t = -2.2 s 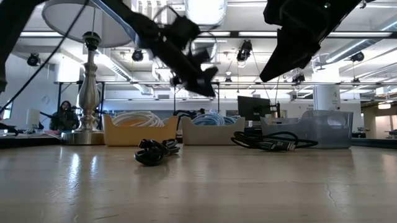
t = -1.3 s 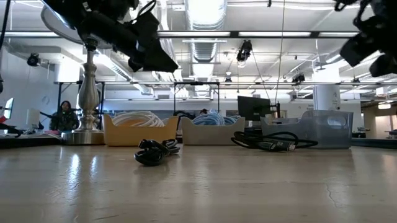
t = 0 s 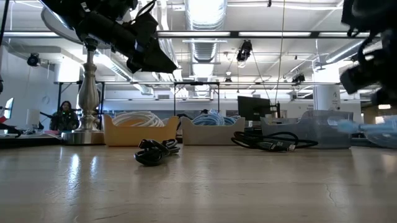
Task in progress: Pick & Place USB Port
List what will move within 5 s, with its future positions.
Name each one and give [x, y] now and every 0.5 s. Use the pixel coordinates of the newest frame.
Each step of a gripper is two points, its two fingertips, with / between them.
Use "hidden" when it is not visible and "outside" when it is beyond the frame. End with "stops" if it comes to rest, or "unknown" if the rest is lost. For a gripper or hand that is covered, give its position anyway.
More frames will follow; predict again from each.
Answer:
coiled light blue cable: [383, 131] [312, 95] [241, 59] [215, 88] [206, 113] stops
robot's left gripper: [172, 71]/[175, 68] [172, 71]/[175, 68] [172, 71]/[175, 68] [172, 71]/[174, 69] [171, 73]/[173, 71] [169, 77]/[171, 74] [167, 79]/[170, 76] stops
robot's right gripper: outside [274, 40]/[274, 40] [247, 50]/[247, 50] [230, 96]/[230, 96] [221, 117]/[222, 117] [216, 115]/[220, 114] [217, 114]/[223, 111] [214, 93]/[220, 91] [232, 111]/[236, 110] [256, 137]/[260, 135] [256, 145]/[259, 144]

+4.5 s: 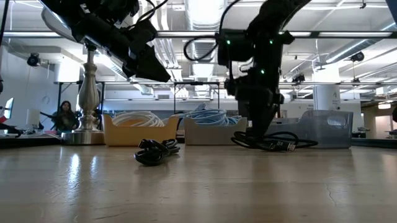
loosely coiled black cable: [274, 141] [269, 138] [275, 119] [289, 90] [296, 118] [302, 137] stops
robot's left gripper: [166, 80]/[169, 78] [166, 80]/[169, 77] [166, 80]/[169, 77] [166, 80]/[169, 77] [166, 80]/[169, 77] [166, 80]/[169, 77] [166, 80]/[169, 77] [164, 84]/[166, 81] [153, 95]/[152, 89] [96, 91]/[82, 79] outside
robot's right gripper: [256, 137]/[260, 135] [256, 145]/[259, 144] [246, 114]/[246, 114] [281, 91]/[281, 91] [286, 117]/[286, 117] [286, 122]/[289, 120] [255, 96]/[261, 96] [224, 85]/[230, 89] [219, 89]/[224, 94] stops

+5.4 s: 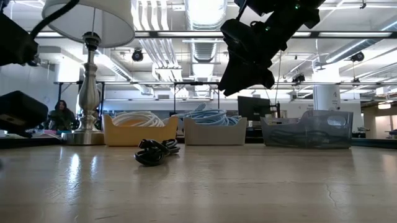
black cable with red strap: hidden [16, 173] [131, 102] [168, 93] [192, 83] [199, 72] [204, 74] [226, 86] [278, 81] [293, 101] [309, 121]
robot's left gripper: outside outside [101, 104]/[98, 104] [145, 104]/[143, 106] [171, 79]/[170, 80] [178, 70]/[178, 71] [178, 75]/[178, 76] stops
robot's right gripper: [220, 89]/[224, 94] [220, 89]/[223, 93] [206, 69]/[208, 75] [205, 64]/[207, 73] [205, 66]/[207, 75] [205, 71]/[207, 74] [207, 75]/[208, 76] [220, 89]/[221, 90] [288, 82]/[289, 82] [306, 115]/[307, 115] [307, 119]/[312, 118]

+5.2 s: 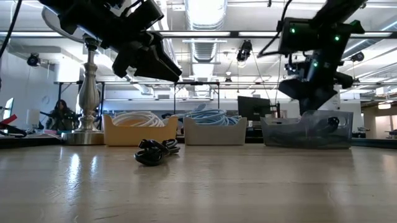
tightly bundled black cable: [156, 152] [156, 152] [156, 152] [159, 152] [168, 150] [181, 146] [183, 146] [186, 144] [182, 145] stops
robot's left gripper: [180, 73]/[178, 78] [172, 83]/[163, 86] [166, 125]/[151, 129] [176, 154]/[157, 160] [169, 152]/[164, 153] [170, 140]/[170, 140] [172, 140]/[172, 140] [176, 138]/[176, 138] [172, 139]/[172, 139] [170, 141]/[169, 141] [168, 142]/[166, 144]
robot's right gripper: [302, 116]/[309, 114] [270, 93]/[277, 94] [272, 101]/[278, 102] [275, 105]/[281, 106] [276, 105]/[280, 105] [256, 93]/[259, 95] [233, 100]/[236, 103] [192, 117]/[196, 124] [183, 141]/[186, 145] [188, 143]/[189, 144] [186, 140]/[187, 141]

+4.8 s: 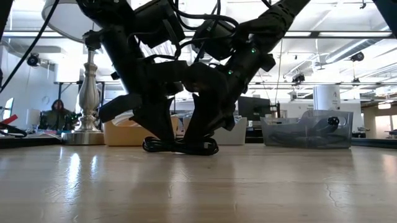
tightly bundled black cable: [181, 146] [182, 145] [184, 145] [184, 146] [184, 146] [184, 146] [184, 146] [184, 146] [192, 140] [234, 117] [268, 89]
robot's left gripper: [168, 142]/[167, 143] [168, 140]/[164, 145] [155, 122]/[153, 125] [149, 113]/[148, 115] [147, 115]/[146, 116] [147, 115]/[146, 117] [145, 116]/[144, 118] [146, 116]/[144, 118] [146, 116]/[144, 118] [145, 117]/[144, 119] [141, 121]/[140, 123]
robot's right gripper: [186, 140]/[187, 141] [187, 141]/[188, 141] [194, 130]/[194, 130] [204, 115]/[205, 116] [205, 125]/[206, 126] [192, 116]/[192, 116] [195, 134]/[197, 135] [199, 154]/[202, 156] [201, 147]/[201, 147] [245, 122]/[246, 122] [274, 91]/[276, 90]

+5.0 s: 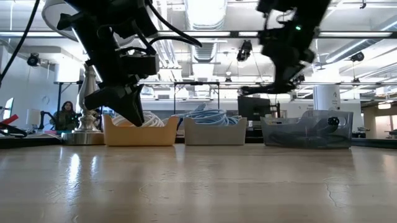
tightly bundled black cable: [268, 89] [298, 116] [298, 124] stops
robot's left gripper: [141, 121]/[140, 123] [163, 113]/[163, 114] [169, 109]/[168, 110] [168, 96]/[167, 96] [146, 37]/[146, 36] [115, 40]/[115, 38] [105, 39]/[104, 37] [96, 33]/[95, 30] [96, 41]/[95, 39] [100, 52]/[100, 50] [101, 57]/[100, 56]
robot's right gripper: [274, 91]/[276, 90] [304, 117]/[306, 117] [295, 111]/[300, 111] [274, 85]/[281, 87] [253, 43]/[259, 47] [255, 45]/[259, 49] [272, 32]/[272, 38] [294, 35]/[291, 42] [309, 34]/[305, 41] [322, 33]/[317, 41] [320, 43]/[314, 49]

